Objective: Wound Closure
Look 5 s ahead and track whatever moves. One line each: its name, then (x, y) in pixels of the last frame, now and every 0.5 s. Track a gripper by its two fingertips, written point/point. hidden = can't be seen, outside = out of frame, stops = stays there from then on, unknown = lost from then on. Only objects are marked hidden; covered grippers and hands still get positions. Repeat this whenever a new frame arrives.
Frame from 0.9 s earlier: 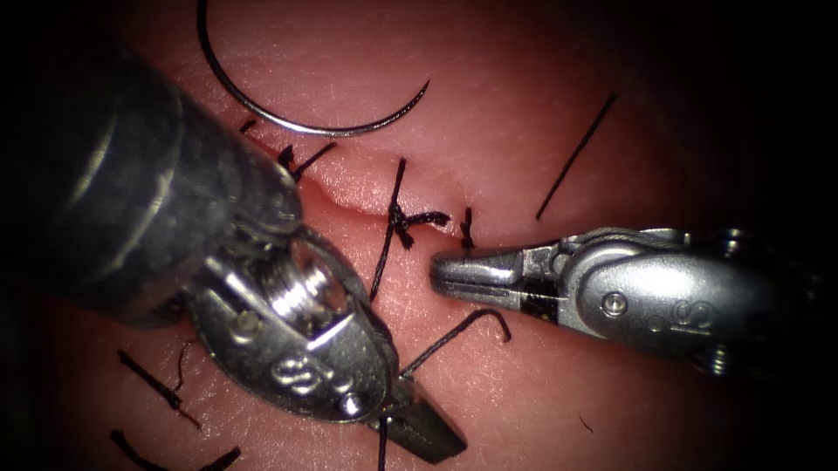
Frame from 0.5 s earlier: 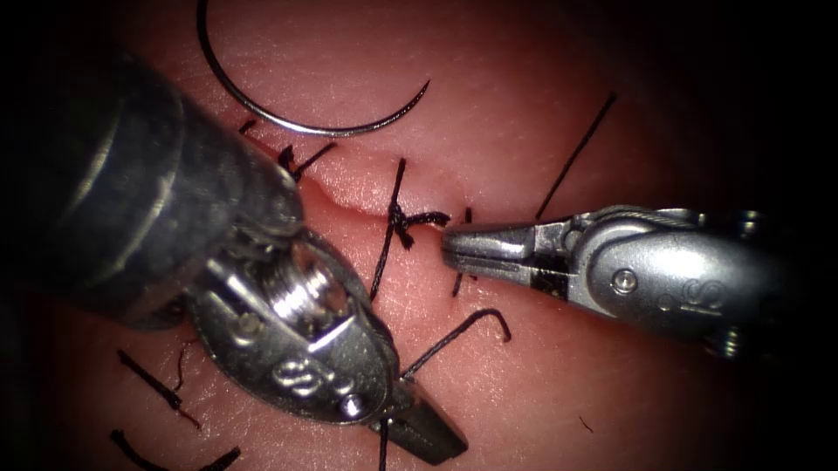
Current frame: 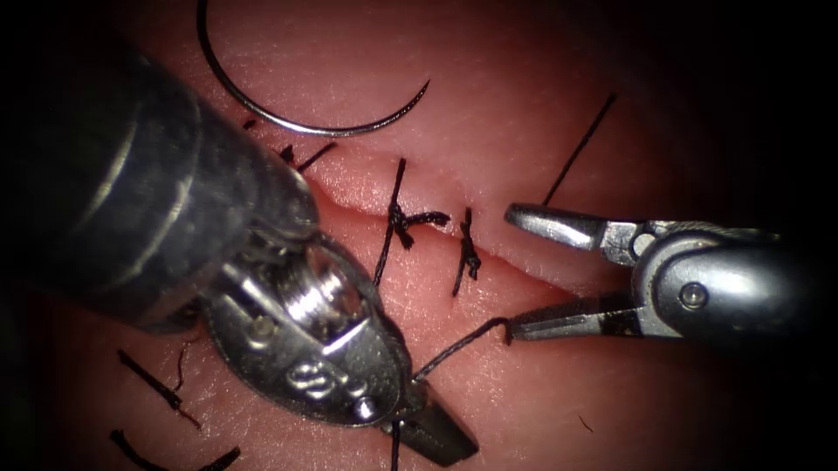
black suture thread: (482, 324) (494, 321) (510, 323) (510, 319) (508, 316) (507, 325) (508, 301) (510, 273) (509, 258) (500, 250) (480, 247)
left gripper: (475, 449)/(448, 464) (493, 450)/(465, 465) (515, 452)/(487, 467) (517, 449)/(490, 464) (518, 453)/(490, 469) (519, 445)/(493, 466) (566, 358)/(464, 469) (562, 336)/(457, 461) (552, 362)/(471, 465) (519, 385)/(461, 466) (449, 394)/(407, 453)
right gripper: (507, 213)/(508, 330) (526, 244)/(521, 360) (498, 240)/(489, 362) (481, 237)/(474, 365) (450, 262)/(456, 372) (444, 324)/(449, 362) (479, 290)/(480, 312) (497, 209)/(497, 228) (497, 168)/(497, 186) (495, 158)/(495, 175) (496, 175)/(496, 193)

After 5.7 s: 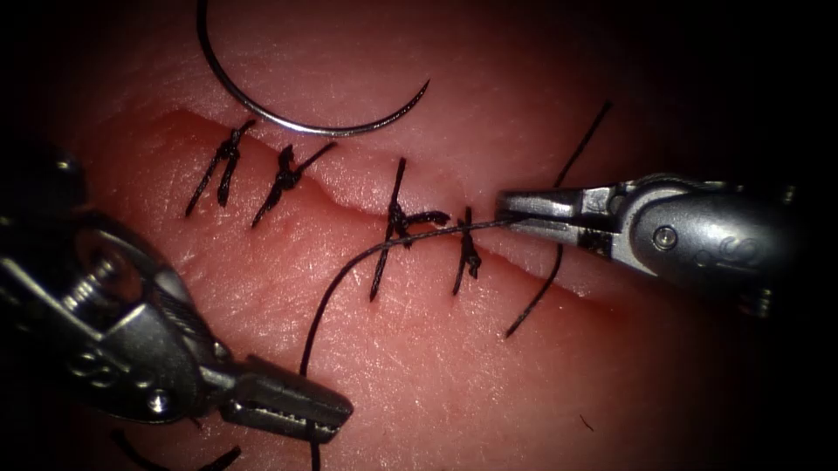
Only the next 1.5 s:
black suture thread: (452, 242) (386, 249) (367, 229) (362, 221)
left gripper: (351, 408)/(333, 436) (261, 352)/(245, 383) (258, 273)/(244, 307) (224, 246)/(209, 283)
right gripper: (498, 200)/(496, 218) (498, 239)/(496, 259) (509, 250)/(508, 273) (539, 207)/(533, 301)

